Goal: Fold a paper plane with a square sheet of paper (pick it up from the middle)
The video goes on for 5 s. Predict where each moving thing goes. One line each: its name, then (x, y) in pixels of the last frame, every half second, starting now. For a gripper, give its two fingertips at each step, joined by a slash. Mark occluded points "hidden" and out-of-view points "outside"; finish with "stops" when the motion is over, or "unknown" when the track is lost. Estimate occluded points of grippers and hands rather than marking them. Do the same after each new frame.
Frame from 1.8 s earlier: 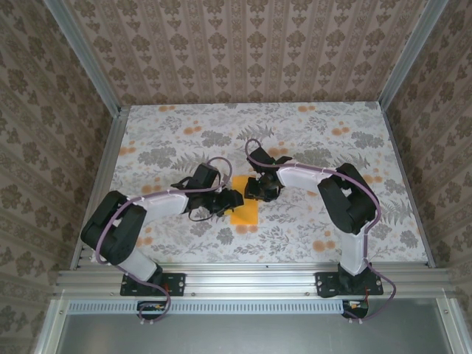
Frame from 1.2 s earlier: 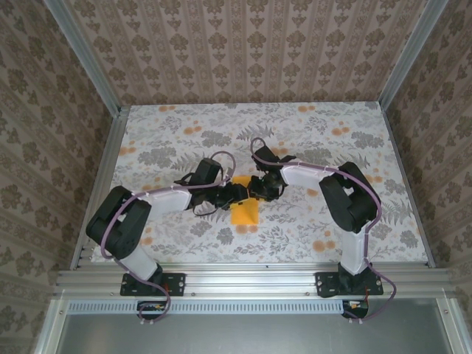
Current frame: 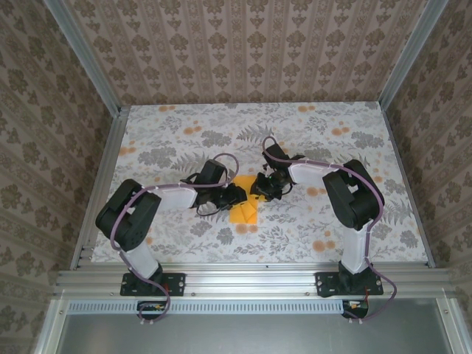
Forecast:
robot's left gripper: (243, 202)/(247, 200) (240, 203)/(244, 201) (239, 203)/(243, 201) (239, 203)/(243, 201) (235, 206)/(243, 200) (232, 214)/(237, 211) (231, 215)/(235, 213) (232, 216)/(236, 214) (232, 216)/(235, 214) (232, 215)/(235, 214) (239, 198)/(243, 196)
robot's right gripper: (252, 196)/(256, 199) (251, 194)/(256, 196) (249, 202)/(257, 205) (249, 208)/(253, 209) (251, 206)/(251, 206) (253, 203)/(253, 203) stops

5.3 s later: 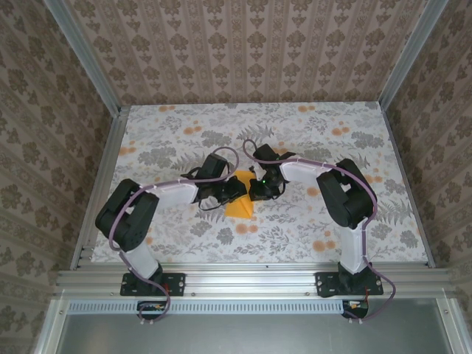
robot's right gripper: (253, 201)/(254, 201) (253, 201)/(254, 201) (251, 201)/(255, 201) (251, 201)/(255, 201) (252, 201)/(255, 201) (250, 200)/(255, 200) (251, 200)/(253, 200) (243, 211)/(245, 211) (246, 215)/(247, 215) (247, 216)/(249, 216) (249, 218)/(251, 218)

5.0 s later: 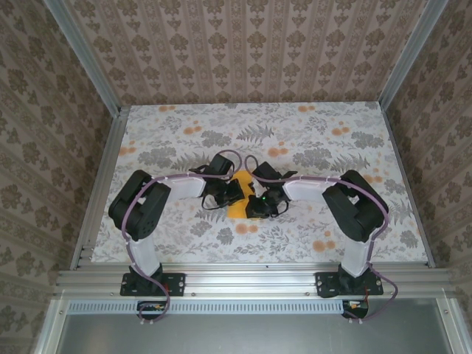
robot's right gripper: (248, 218)/(251, 218) (249, 207)/(251, 208) (250, 213)/(253, 213) (255, 207)/(257, 207) (252, 212)/(254, 212) (254, 215)/(256, 215) (254, 214)/(256, 215) (243, 199)/(244, 199) (241, 198)/(242, 198) (242, 198)/(242, 198) (246, 202)/(247, 203)

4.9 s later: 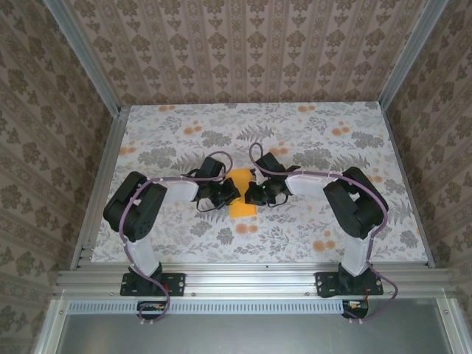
robot's left gripper: (238, 198)/(238, 198) (238, 198)/(238, 198) (229, 196)/(230, 196) (223, 185)/(224, 184) (234, 195)/(235, 195) (232, 197)/(232, 197) (232, 197)/(232, 197) (232, 197)/(232, 197) (231, 197)/(231, 197) (231, 197)/(231, 196) (226, 187)/(233, 182)
robot's right gripper: (246, 202)/(246, 202) (249, 203)/(250, 203) (249, 203)/(250, 203) (249, 203)/(250, 203) (249, 203)/(250, 203) (243, 200)/(245, 200) (236, 202)/(238, 202) (240, 207)/(241, 207) (251, 210)/(253, 210) (261, 211)/(264, 211) (246, 196)/(253, 197)

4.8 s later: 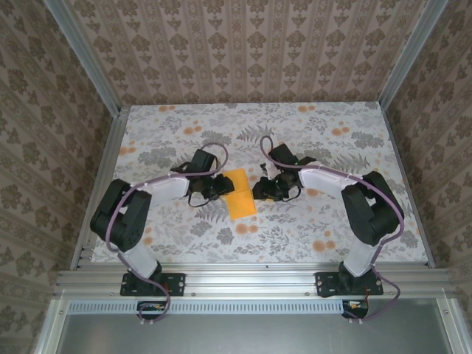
orange folded paper: (239, 194) (239, 194) (239, 194) (239, 192) (239, 192) (239, 192) (218, 185) (199, 179) (208, 182) (223, 186) (237, 190)
robot's left gripper: (227, 193)/(232, 190) (224, 195)/(233, 190) (231, 200)/(240, 194) (235, 202)/(244, 196) (238, 199)/(244, 194) (238, 194)/(239, 193) (225, 184)/(225, 184) (203, 174)/(203, 175) (222, 188)/(223, 188) (236, 192)/(243, 194) (249, 173)/(265, 175)
robot's right gripper: (254, 198)/(261, 199) (244, 194)/(250, 194) (247, 195)/(251, 196) (249, 194)/(252, 195) (248, 195)/(252, 196) (248, 196)/(252, 197) (260, 175)/(275, 181) (284, 179)/(301, 187) (291, 180)/(309, 189) (294, 181)/(311, 191) (289, 183)/(305, 193)

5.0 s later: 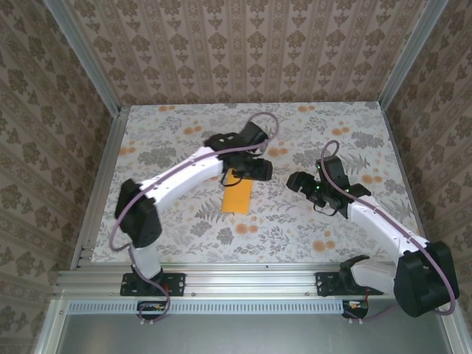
orange folded paper: (237, 190) (237, 190) (237, 190) (237, 191) (237, 191) (237, 190) (237, 190) (237, 190) (238, 190) (242, 196) (243, 198)
robot's left gripper: (249, 174)/(266, 175) (212, 192)/(226, 187) (222, 199)/(227, 197) (226, 203)/(227, 203) (226, 203)/(227, 203) (226, 204)/(227, 203) (226, 203)/(227, 203) (226, 203)/(227, 203) (226, 203)/(227, 203) (230, 194)/(235, 192) (234, 196)/(236, 195)
robot's right gripper: (290, 183)/(306, 193) (250, 201)/(266, 209) (248, 201)/(263, 209) (245, 202)/(257, 209) (237, 205)/(248, 212) (232, 206)/(242, 214) (237, 204)/(245, 211) (239, 202)/(245, 207) (239, 204)/(243, 207) (250, 215)/(250, 215) (254, 215)/(255, 215)

